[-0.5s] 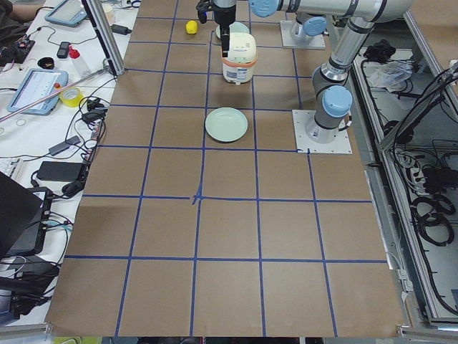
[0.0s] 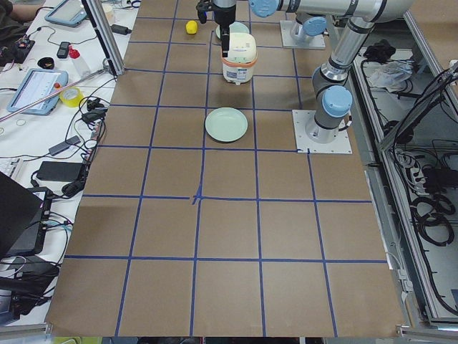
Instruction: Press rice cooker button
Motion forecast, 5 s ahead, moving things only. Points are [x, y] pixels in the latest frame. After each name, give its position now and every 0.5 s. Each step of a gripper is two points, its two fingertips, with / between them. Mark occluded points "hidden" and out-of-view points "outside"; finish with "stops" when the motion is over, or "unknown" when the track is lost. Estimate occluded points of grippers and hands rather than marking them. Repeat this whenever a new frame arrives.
right gripper: [225, 29]/[225, 28] [225, 29]/[225, 28] [225, 29]/[225, 28] [225, 29]/[225, 28] [226, 29]/[226, 28] [227, 30]/[227, 28] [231, 31]/[231, 30] [234, 33]/[234, 31] [237, 34]/[237, 33] [238, 35]/[238, 34] [234, 30]/[234, 28]

